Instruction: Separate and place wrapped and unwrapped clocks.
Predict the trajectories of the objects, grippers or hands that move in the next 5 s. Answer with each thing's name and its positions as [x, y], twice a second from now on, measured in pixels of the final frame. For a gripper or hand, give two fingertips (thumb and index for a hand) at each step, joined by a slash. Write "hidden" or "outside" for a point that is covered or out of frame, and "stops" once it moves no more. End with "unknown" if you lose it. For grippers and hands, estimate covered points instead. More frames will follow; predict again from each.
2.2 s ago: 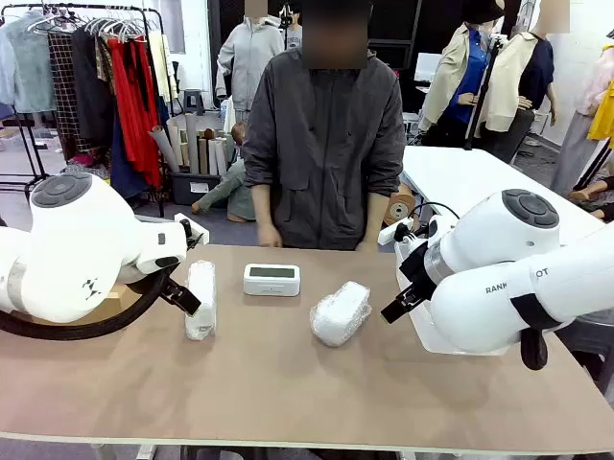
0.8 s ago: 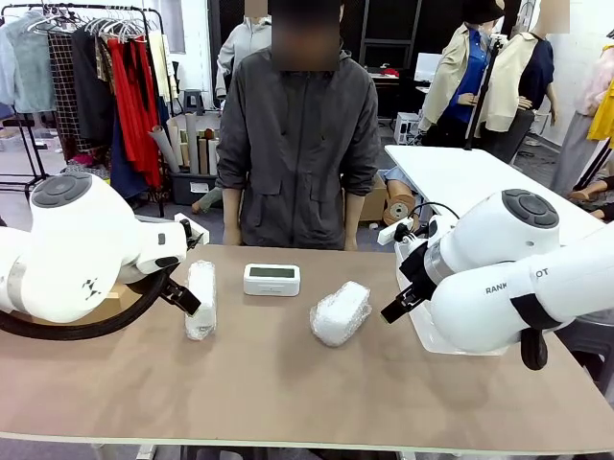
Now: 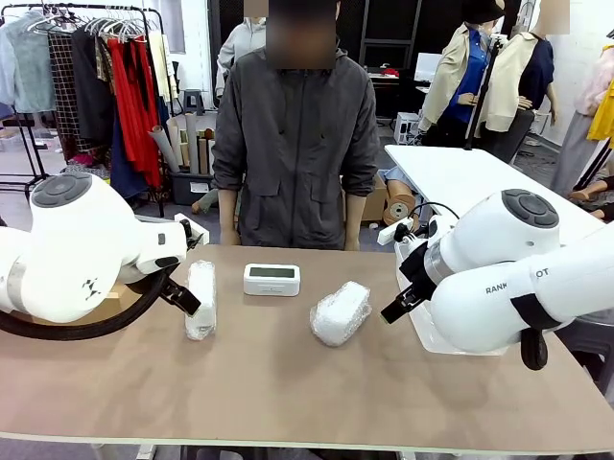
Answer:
hand on the left: [238, 253]/[232, 264] [238, 253]/[232, 264] [238, 253]/[232, 264] [238, 253]/[232, 264] [238, 253]/[232, 264] [238, 253]/[232, 264] [238, 253]/[232, 264] [238, 253]/[231, 264] [238, 253]/[231, 264] [235, 239]/[227, 245] [231, 221]/[222, 221]
robot's left gripper: [192, 313]/[162, 292] [199, 310]/[173, 288] [185, 278]/[176, 255] [162, 257]/[171, 230] [159, 252]/[166, 226] [150, 253]/[159, 227] [130, 224]/[147, 200] [124, 204]/[141, 182] stops
robot's right gripper: [414, 297]/[386, 318] [394, 308]/[369, 334] [384, 282]/[373, 308] [391, 250]/[395, 273] [394, 236]/[402, 261] [396, 227]/[405, 250] [408, 189]/[427, 207] [419, 172]/[436, 186] [424, 168]/[440, 182] stops

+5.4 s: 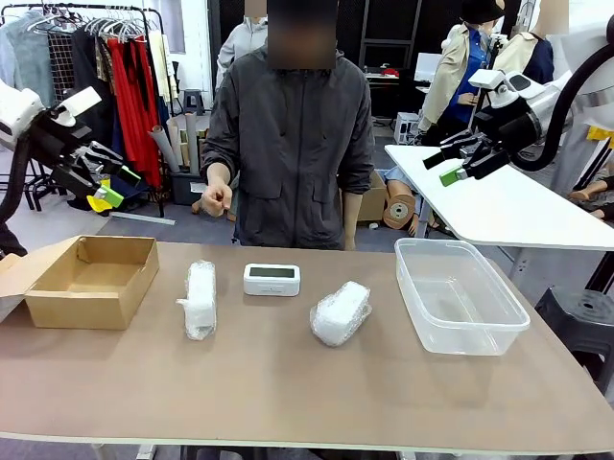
hand on the left: [227, 207]/[218, 201] [234, 214]/[216, 222] [240, 219]/[215, 238] [246, 217]/[219, 234] [250, 214]/[222, 230] [252, 213]/[225, 229] stops
hand on the right: [343, 256]/[348, 267] [345, 256]/[349, 268] [348, 257]/[351, 269] [358, 258]/[362, 269] [364, 259]/[368, 270] [367, 259]/[371, 271] [370, 260]/[373, 271] stops
robot's left gripper: [120, 203]/[137, 183] [120, 203]/[137, 183] [120, 203]/[137, 183] [120, 203]/[137, 183] [120, 203]/[137, 184] [152, 200]/[151, 183] [177, 227]/[171, 208] [172, 225]/[164, 206] [175, 232]/[159, 214] stops

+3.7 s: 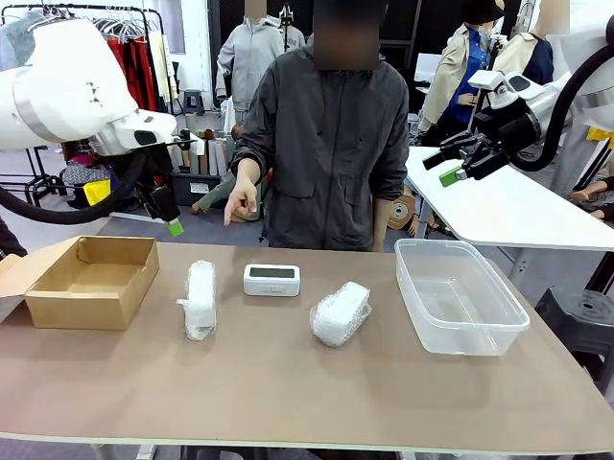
long bubble-wrapped clock: [201, 300] [201, 300] [201, 300] [201, 300] [201, 300] [201, 300] [201, 300] [201, 300] [201, 300] [199, 299] [191, 275]
hand on the left: [253, 210]/[226, 225] [253, 210]/[226, 225] [253, 210]/[226, 225] [253, 211]/[226, 225] [253, 211]/[226, 226] [252, 212]/[225, 227] [251, 213]/[224, 228] [250, 213]/[224, 227] [251, 208]/[230, 214] [259, 231]/[251, 237] [266, 247]/[261, 256]
robot's left gripper: [174, 231]/[160, 213] [175, 232]/[159, 214] [175, 232]/[159, 215] [177, 233]/[160, 216] [202, 252]/[169, 245] [211, 265]/[173, 261] [213, 265]/[175, 261] [218, 283]/[179, 282] [219, 292]/[181, 292] [213, 292]/[191, 292] [208, 274]/[187, 273]

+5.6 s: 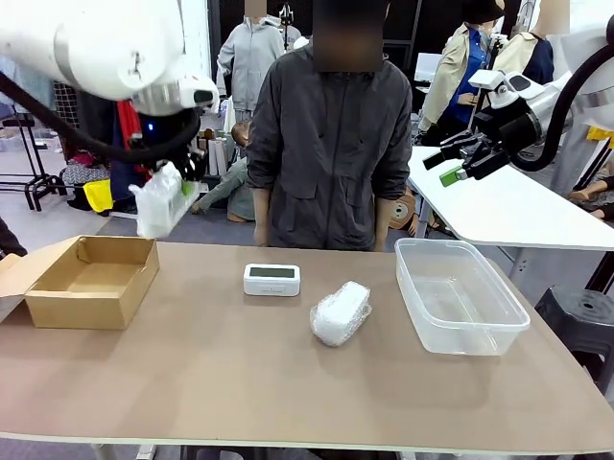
long bubble-wrapped clock: [166, 198] [169, 180] [171, 175] [172, 172] [172, 172] [172, 172] [139, 187] [112, 202] [106, 213] [100, 223] [91, 237]
robot's left gripper: [187, 197]/[164, 191] [192, 164]/[170, 157] [192, 165]/[170, 159] [192, 165]/[170, 158] [192, 165]/[170, 158] [192, 165]/[170, 158] [180, 168]/[158, 159] [119, 205]/[98, 195] [110, 222]/[90, 215] [114, 223]/[94, 216] [108, 227]/[87, 220]

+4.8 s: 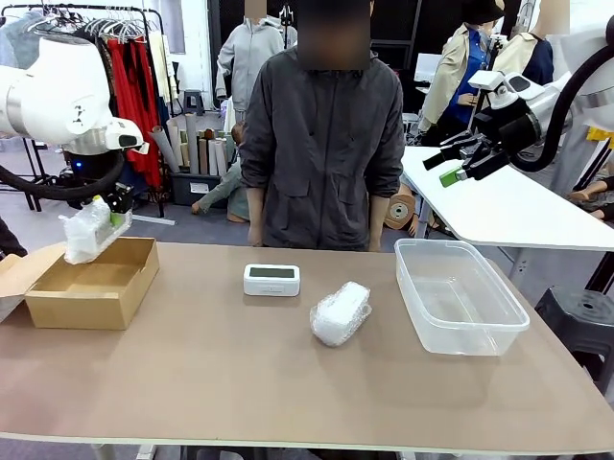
long bubble-wrapped clock: [96, 229] [84, 249] [79, 262] [79, 269] [78, 274] [78, 275] [78, 271] stops
hand on the left: [262, 248]/[257, 260] [257, 249]/[252, 260] [249, 249]/[245, 261] [242, 249]/[237, 261] [238, 249]/[234, 261] stops
hand on the right: [368, 259]/[372, 270] [364, 258]/[368, 270] [358, 258]/[362, 269] [351, 258]/[355, 269] [348, 258]/[352, 269] stops
robot's left gripper: [114, 223]/[93, 217] [99, 245]/[78, 239] [96, 255]/[76, 249] [96, 265]/[75, 259] [92, 270]/[73, 265] [95, 273]/[72, 267] [101, 262]/[64, 252] [108, 244]/[70, 235] [110, 249]/[74, 240] [111, 247]/[74, 238] [112, 248]/[81, 237]

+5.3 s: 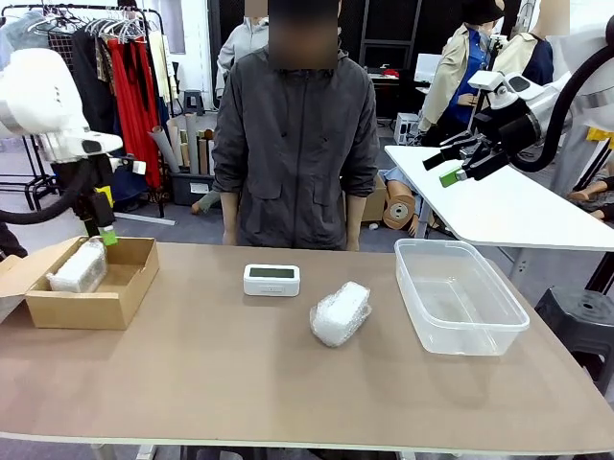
hand on the right: [345, 258]/[350, 269] [345, 258]/[350, 269] [345, 258]/[350, 269] [345, 258]/[350, 269] [345, 258]/[350, 269] [344, 258]/[349, 269] [346, 258]/[351, 269] [340, 226]/[349, 230] [333, 225]/[351, 241] [332, 225]/[352, 247] [335, 225]/[353, 250]
robot's left gripper: [110, 245]/[93, 236] [114, 210]/[120, 200] [128, 175]/[142, 163] [132, 180]/[146, 167] [149, 181]/[163, 161] stops

